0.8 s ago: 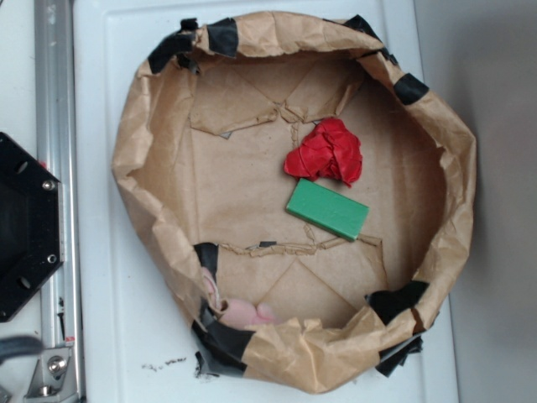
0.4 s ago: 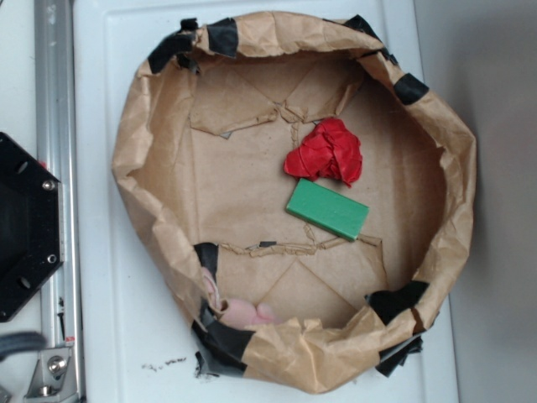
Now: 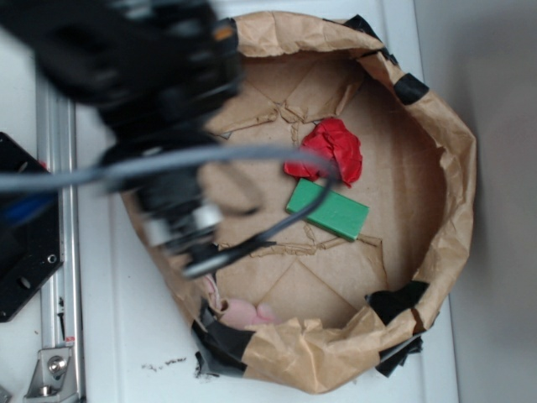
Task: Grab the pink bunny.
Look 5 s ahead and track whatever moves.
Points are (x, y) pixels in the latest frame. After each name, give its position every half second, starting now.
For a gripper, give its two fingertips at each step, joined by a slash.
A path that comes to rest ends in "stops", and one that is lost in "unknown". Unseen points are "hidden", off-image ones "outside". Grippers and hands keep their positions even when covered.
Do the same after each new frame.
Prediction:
pink plush bunny: (237, 309) (237, 309) (237, 309) (237, 309) (237, 309) (237, 309) (237, 309) (238, 309) (239, 310) (246, 313) (251, 312)
robot's right gripper: (136, 124)/(161, 234) (178, 109)/(216, 212) (179, 110)/(217, 212) (305, 151)/(346, 228) (259, 229)/(287, 313) (231, 250)/(255, 333) (231, 238)/(259, 316) (236, 215)/(268, 288) (235, 267)/(261, 344) (247, 309)/(267, 389) (247, 317)/(260, 387)

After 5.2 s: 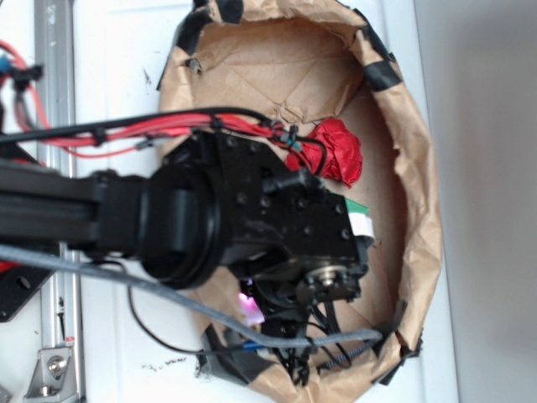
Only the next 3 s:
pink plush bunny: (253, 311) (255, 233) (270, 206) (270, 206) (270, 206) (271, 210) (287, 233)
green rectangular block: (327, 209) (327, 209) (327, 209) (327, 209) (327, 209) (330, 214) (332, 222)
robot's right gripper: (247, 310)/(258, 368) (308, 207)/(321, 236) (354, 127)/(365, 151) (333, 154)/(327, 213) (285, 166)/(268, 244) (279, 220)/(259, 289) (289, 245)/(278, 297)

